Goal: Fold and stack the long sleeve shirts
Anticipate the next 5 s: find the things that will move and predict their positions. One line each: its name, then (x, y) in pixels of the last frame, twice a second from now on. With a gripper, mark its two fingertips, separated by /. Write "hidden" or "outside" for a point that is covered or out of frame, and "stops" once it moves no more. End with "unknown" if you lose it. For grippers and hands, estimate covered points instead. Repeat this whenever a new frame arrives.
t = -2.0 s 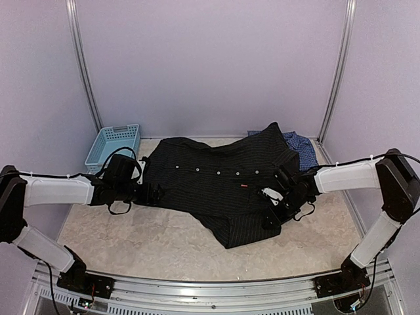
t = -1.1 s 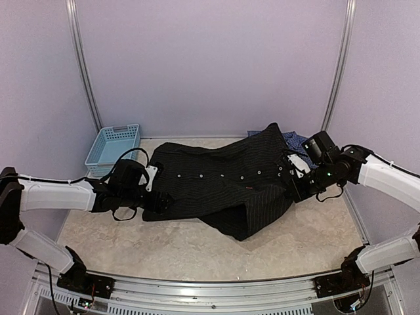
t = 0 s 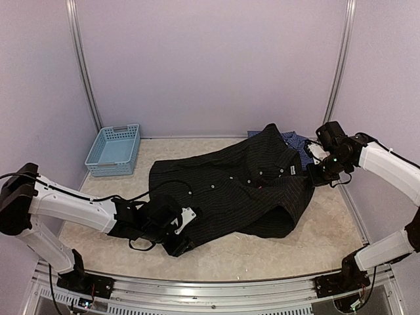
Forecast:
black pinstriped shirt: (233, 190) (237, 189) (241, 189) (250, 178) (247, 169) (222, 173) (232, 170) (229, 165) (229, 166) (239, 148) (236, 169)
robot's left gripper: (185, 236)/(194, 248) (189, 245)/(193, 250) (191, 238)/(191, 238) (168, 157)/(168, 157) (163, 155)/(163, 155) (116, 117)/(116, 117) (95, 105)/(95, 105) (88, 86)/(88, 86) (124, 90)/(124, 90) (124, 98)/(124, 98) (90, 95)/(90, 95)
robot's right gripper: (309, 182)/(309, 182) (310, 181)/(310, 181) (308, 175)/(308, 175) (317, 128)/(317, 128) (329, 124)/(329, 124) (363, 109)/(363, 109) (398, 88)/(398, 88) (385, 76)/(385, 76) (346, 90)/(346, 90) (349, 90)/(349, 90) (379, 97)/(379, 97)

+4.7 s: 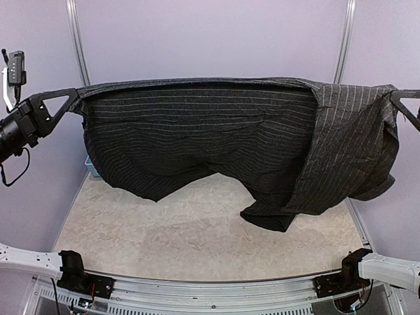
black pinstriped shirt: (244, 139) (228, 195) (222, 204) (228, 180) (235, 148) (238, 132) (234, 143) (222, 159) (218, 169) (227, 174) (228, 175)
robot's left gripper: (80, 91)/(80, 91) (130, 102)/(130, 102) (157, 136)/(157, 136) (157, 131)/(157, 131) (112, 66)/(112, 66) (95, 53)/(95, 53) (87, 51)/(87, 51) (98, 55)/(98, 55) (147, 99)/(147, 99) (161, 123)/(161, 123) (164, 118)/(166, 118)
robot's right gripper: (387, 92)/(387, 92) (339, 111)/(339, 111) (276, 144)/(276, 144) (284, 130)/(285, 130) (340, 59)/(340, 59) (354, 29)/(354, 29) (364, 36)/(364, 36) (334, 79)/(334, 79) (293, 110)/(293, 110) (281, 128)/(281, 128) (282, 126)/(283, 126)

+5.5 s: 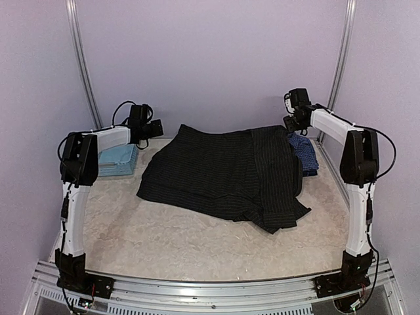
robot's left gripper: (148, 131)/(162, 128) (151, 145)/(168, 141) (162, 169)/(181, 168) (172, 183)/(191, 183) (174, 188)/(193, 189) (174, 197)/(191, 198) (165, 205)/(181, 207) (191, 193)/(207, 202) (232, 200)/(244, 216) (237, 202)/(248, 220) (237, 199)/(251, 221)
robot's right gripper: (290, 126)/(303, 122) (296, 144)/(313, 142) (291, 196)/(308, 195) (290, 205)/(307, 206) (298, 211)/(312, 213) (302, 211)/(304, 211) (305, 197)/(305, 197) (297, 184)/(297, 184) (294, 159)/(294, 159) (306, 109)/(306, 109) (305, 120)/(305, 120)

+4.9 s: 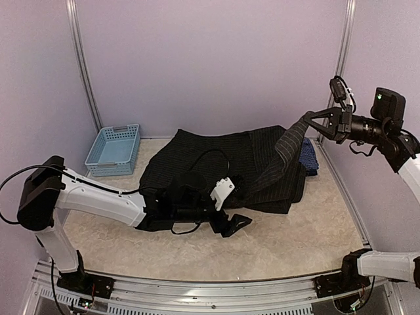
black pinstriped shirt: (226, 175) (225, 180) (226, 180) (226, 180) (226, 180) (226, 180) (223, 186) (223, 189) stops
robot's left gripper: (237, 200)/(251, 221) (230, 191)/(247, 212) (194, 187)/(214, 199) (177, 184)/(198, 189) (171, 191)/(187, 193) (174, 196)/(186, 196) (167, 212)/(180, 212) (162, 224)/(176, 225) (158, 229)/(173, 231) (162, 213)/(178, 214) (157, 209)/(173, 209)
robot's right gripper: (305, 118)/(305, 118) (285, 136)/(285, 137) (264, 154)/(264, 154) (274, 161)/(290, 164) (278, 212)/(291, 214) (272, 209)/(287, 212) (266, 210)/(281, 212) (272, 220)/(288, 223) (280, 222)/(298, 226) (266, 225)/(281, 222) (251, 246)/(264, 238)

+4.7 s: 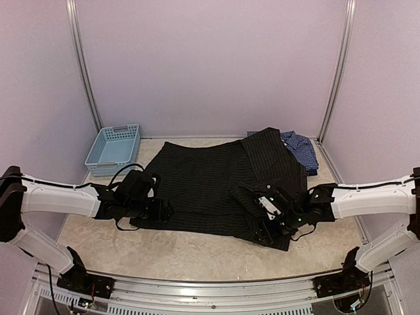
black pinstriped shirt: (222, 190) (222, 190) (222, 203) (222, 217) stops
robot's left gripper: (157, 211)/(174, 212) (157, 209)/(173, 209) (155, 215)/(172, 215) (151, 235)/(168, 237) (146, 230)/(164, 231) (155, 202)/(180, 203) (162, 202)/(186, 204) stops
robot's right gripper: (253, 239)/(269, 231) (254, 248)/(258, 244) (265, 262)/(265, 261) (276, 277)/(277, 276) (265, 261)/(280, 249) (271, 206)/(288, 201) (281, 201)/(296, 199) (282, 200)/(291, 199) (282, 204)/(287, 203) (285, 195)/(285, 195) (274, 144)/(274, 144)

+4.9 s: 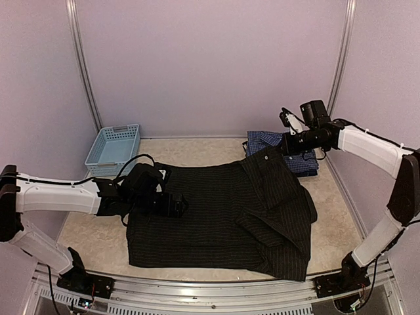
black pinstriped shirt: (220, 217) (220, 216) (220, 216) (220, 216) (220, 216) (221, 215) (221, 214) (223, 209) (226, 204) stops
robot's left gripper: (164, 203)/(188, 206) (164, 201)/(188, 203) (164, 199)/(188, 199) (166, 198)/(189, 198) (164, 197)/(187, 197) (160, 202)/(183, 203) (178, 217)/(200, 228) (183, 238)/(199, 259) (181, 241)/(192, 264) (178, 246)/(184, 260) (176, 248)/(178, 253)
robot's right gripper: (277, 149)/(278, 149) (265, 141)/(266, 141) (271, 144)/(285, 142) (248, 211)/(262, 200) (251, 228)/(261, 219) (264, 212)/(264, 212) (286, 178)/(287, 178) (294, 154)/(294, 154) (297, 140)/(297, 140) stops

